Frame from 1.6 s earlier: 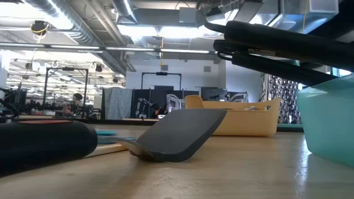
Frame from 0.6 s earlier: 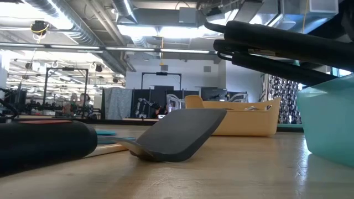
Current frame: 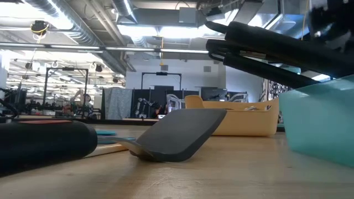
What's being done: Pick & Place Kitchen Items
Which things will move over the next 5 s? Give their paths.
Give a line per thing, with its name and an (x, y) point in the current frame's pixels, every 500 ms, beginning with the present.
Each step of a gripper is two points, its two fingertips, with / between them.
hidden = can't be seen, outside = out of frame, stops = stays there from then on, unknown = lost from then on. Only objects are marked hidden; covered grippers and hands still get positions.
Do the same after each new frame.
robot's left gripper: outside outside outside outside outside (258, 7)/outside outside (95, 44)/(99, 40) (130, 72)/(134, 70) (157, 61)/(157, 55) (129, 87)/(129, 83)
robot's right gripper: outside outside outside outside outside outside outside outside (242, 13)/(242, 13) (238, 32)/(238, 32) (239, 36)/(239, 36)

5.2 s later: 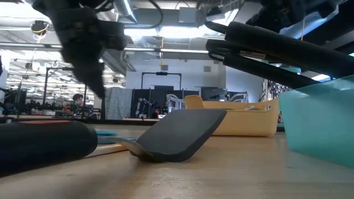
teal silicone spatula: (77, 132) (77, 132) (77, 132) (77, 132) (79, 132) (80, 132) (82, 132) (91, 132) (100, 133) (106, 133) (106, 133)
robot's left gripper: (106, 95)/(105, 90) (67, 99)/(65, 97) (65, 114)/(65, 114) (60, 113)/(60, 112) (50, 119)/(49, 118) (52, 125)/(51, 125) (59, 139)/(58, 141) (76, 137)/(76, 137) (98, 135)/(98, 135) (106, 137)/(106, 136) (116, 124)/(116, 123)
robot's right gripper: (234, 36)/(234, 36) (194, 57)/(194, 57) (145, 73)/(145, 73) (125, 71)/(125, 71) (124, 73)/(124, 73) (121, 82)/(121, 82) (117, 78)/(115, 81) (125, 105)/(123, 103) (128, 122)/(126, 119) (133, 141)/(130, 134) (138, 144)/(136, 140)

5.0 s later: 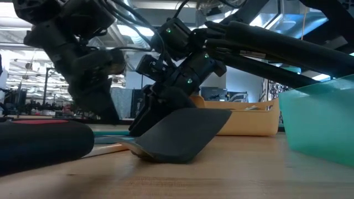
teal silicone spatula: (106, 133) (106, 133) (106, 133) (105, 130) (104, 127) (102, 124) (101, 122) (102, 120) (99, 118) (91, 98) (84, 53)
robot's left gripper: (116, 124)/(116, 123) (115, 112)/(115, 112) (110, 107)/(110, 107) (107, 107)/(107, 107) (109, 106)/(109, 106) (114, 104)/(111, 106) (103, 126)/(99, 132) (100, 135)/(100, 135) (97, 136)/(97, 136) (94, 126)/(94, 126) (98, 89)/(98, 89)
robot's right gripper: (138, 144)/(136, 140) (138, 141)/(137, 139) (137, 140)/(137, 132) (144, 149)/(142, 144) (143, 148)/(142, 146) (141, 145)/(141, 145) (142, 143)/(142, 145) (144, 140)/(143, 139) (141, 135)/(141, 134) (139, 107)/(139, 108) (141, 17)/(141, 28)

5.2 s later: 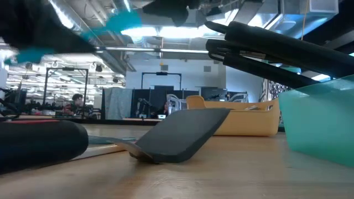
teal silicone spatula: (82, 38) hidden hidden hidden hidden hidden hidden hidden (246, 8) (314, 17) (340, 46)
robot's left gripper: (96, 55)/(96, 55) outside outside outside outside outside outside outside outside outside outside
robot's right gripper: outside/(142, 12) outside outside outside outside outside outside outside outside (347, 24)/(345, 25) outside

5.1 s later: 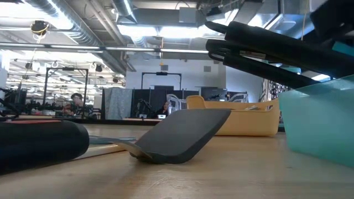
teal silicone spatula: (344, 55) (337, 86) hidden hidden hidden hidden hidden hidden hidden hidden hidden
grey turner with black and red handle: (107, 141) (107, 141) (107, 141) (107, 141) (107, 141) (107, 141) (107, 141) (107, 141) (107, 141) (111, 141) (114, 108)
black-handled utensil with label: (274, 56) (280, 57) (280, 57) (280, 57) (280, 57) (280, 57) (280, 57) (280, 57) (280, 57) (280, 57) (282, 54)
utensil with slim black looped handle: (274, 73) (280, 74) stops
robot's left gripper: outside outside outside outside outside outside outside outside (13, 57)/outside outside (4, 125)/outside
robot's right gripper: outside outside outside outside/(318, 3) outside outside outside outside outside outside outside

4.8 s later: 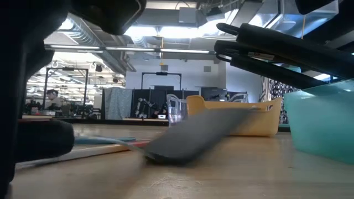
grey turner with black and red handle: (116, 141) (111, 60) (177, 4) (161, 3) (185, 2) hidden hidden hidden hidden hidden hidden
utensil with thick black handle: (295, 49) (295, 48) (299, 34) (296, 39) stops
black-handled utensil with label: (280, 57) (283, 50) (307, 9) (296, 46) (283, 51) stops
utensil with slim black looped handle: (280, 74) (283, 68) (293, 34) (283, 69) stops

